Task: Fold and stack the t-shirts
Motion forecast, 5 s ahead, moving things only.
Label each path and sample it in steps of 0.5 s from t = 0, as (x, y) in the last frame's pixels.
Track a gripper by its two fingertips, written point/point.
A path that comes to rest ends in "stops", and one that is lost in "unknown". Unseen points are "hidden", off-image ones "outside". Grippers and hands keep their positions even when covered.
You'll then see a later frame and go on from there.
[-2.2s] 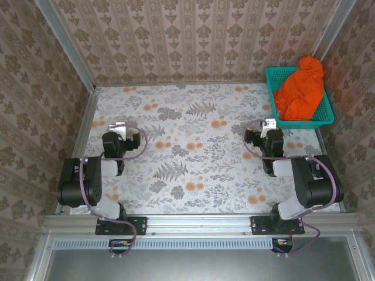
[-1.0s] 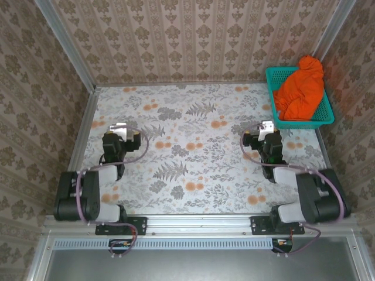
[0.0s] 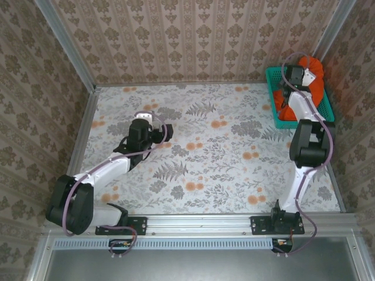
orange t-shirt: (301, 92) (298, 91) (286, 86) (255, 88) (229, 112) (224, 143) (224, 143) (224, 143) (224, 143) (224, 143) (222, 140)
robot's left gripper: (149, 127)/(168, 126) (152, 126)/(171, 126) (153, 126)/(171, 126) (158, 121)/(176, 123) (144, 128)/(163, 125) (184, 149)/(195, 149) (197, 153)/(205, 151) (196, 155)/(203, 154) (193, 156)/(206, 156) (185, 161)/(196, 163) (195, 157)/(195, 157)
robot's right gripper: (287, 84)/(303, 98) (294, 94)/(300, 98) (287, 87)/(287, 87) (264, 45)/(264, 45) (227, 101)/(240, 104) (243, 132)/(255, 137) (238, 170)/(247, 177) (237, 173)/(246, 180) (243, 177)/(246, 179) (243, 177)/(246, 179) (244, 175)/(244, 176)

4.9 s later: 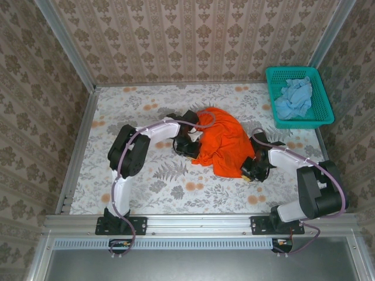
orange t-shirt: (224, 143) (215, 129) (196, 109) (175, 104) (183, 117) (200, 133) (210, 142) (210, 142) (212, 143) stops
robot's left gripper: (195, 159)/(195, 159) (189, 124)/(189, 124) (153, 71)/(153, 71) (120, 32)/(120, 32) (154, 54)/(167, 54) (134, 114)/(150, 111) (148, 132)/(160, 128) (169, 130)/(169, 130) (189, 143)/(200, 154) (171, 116)/(185, 116) (179, 138)/(189, 137)
robot's right gripper: (244, 177)/(245, 178) (243, 143)/(243, 143) (256, 88)/(256, 88) (248, 54)/(249, 54) (250, 86)/(250, 86) (267, 108)/(275, 114) (235, 133)/(243, 137) (235, 140)/(241, 144) (235, 142)/(241, 147) stops

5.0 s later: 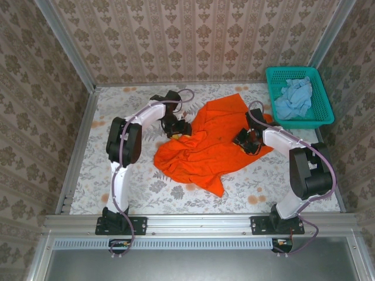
orange t-shirt: (215, 144) (215, 144) (215, 144) (215, 144) (215, 144) (214, 143) (209, 142) (207, 141) stops
robot's left gripper: (179, 138)/(189, 137) (180, 138)/(188, 137) (181, 135)/(190, 135) (181, 137)/(187, 138) (184, 139)/(184, 139) (178, 127)/(178, 127) (161, 115)/(162, 115) (152, 117)/(152, 117) (149, 114)/(158, 113) (156, 124)/(158, 124) (146, 110)/(146, 110)
robot's right gripper: (235, 143)/(241, 148) (235, 144)/(241, 149) (235, 144)/(241, 149) (235, 145)/(241, 149) (236, 145)/(240, 149) (240, 151)/(241, 151) (240, 150)/(241, 151) (240, 151)/(240, 151) (238, 148)/(240, 151) stops

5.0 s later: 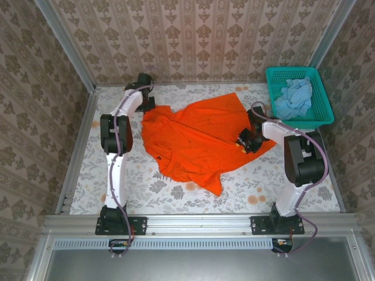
orange t-shirt: (206, 139) (202, 135) (199, 131) (196, 130) (195, 129) stops
robot's left gripper: (146, 109)/(146, 109) (128, 99)/(143, 97) (141, 117)/(152, 113) (145, 118)/(156, 115) (143, 108)/(153, 103) (141, 109)/(156, 102) (143, 134)/(155, 130) (137, 133)/(147, 131) (132, 128)/(147, 124) (132, 149)/(142, 145) (125, 145)/(133, 138)
robot's right gripper: (238, 146)/(242, 150) (235, 138)/(241, 143) (228, 110)/(233, 115) (240, 133)/(246, 139) (242, 149)/(247, 155) (236, 136)/(243, 145) (236, 114)/(241, 118) (238, 107)/(244, 112) (236, 93)/(247, 100) (186, 129)/(197, 128) (152, 167)/(160, 162)

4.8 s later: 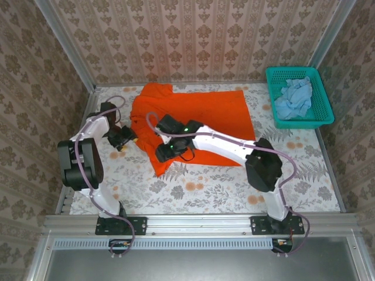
robot's left gripper: (127, 147)/(135, 141) (123, 147)/(130, 140) (119, 149)/(127, 141) (131, 146)/(138, 141) (148, 151)/(153, 147) (161, 147)/(166, 140) (165, 147)/(168, 141) (165, 143)/(167, 139) (166, 141)/(167, 141) (163, 143)/(163, 143) (142, 167)/(142, 167)
robot's right gripper: (161, 158)/(170, 153) (149, 175)/(156, 169) (161, 171)/(161, 171) (168, 151)/(169, 151) (169, 139)/(170, 139) (173, 140)/(173, 140) (172, 139)/(173, 140) (173, 139)/(173, 140) (173, 140)/(173, 141) (177, 135)/(184, 144) (224, 143)/(231, 152)

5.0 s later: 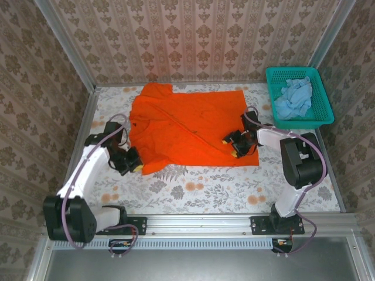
orange t-shirt: (191, 128) (194, 136) (194, 136) (193, 133) (190, 126) stops
robot's left gripper: (141, 167)/(141, 167) (125, 168)/(132, 162) (139, 139)/(144, 137) (139, 121)/(145, 119) (128, 111)/(141, 105) (169, 147)/(177, 147) (171, 175)/(180, 179) (168, 175)/(171, 177) (166, 178)/(167, 178) (165, 180)/(168, 182) (160, 172)/(160, 172)
robot's right gripper: (224, 144)/(231, 153) (232, 148)/(240, 157) (228, 127)/(234, 132) (221, 117)/(229, 123) (220, 102)/(230, 109) (221, 143)/(230, 147) (218, 153)/(227, 157) (218, 150)/(226, 155) (222, 151)/(229, 156) (221, 150)/(229, 155) (225, 151)/(232, 155)

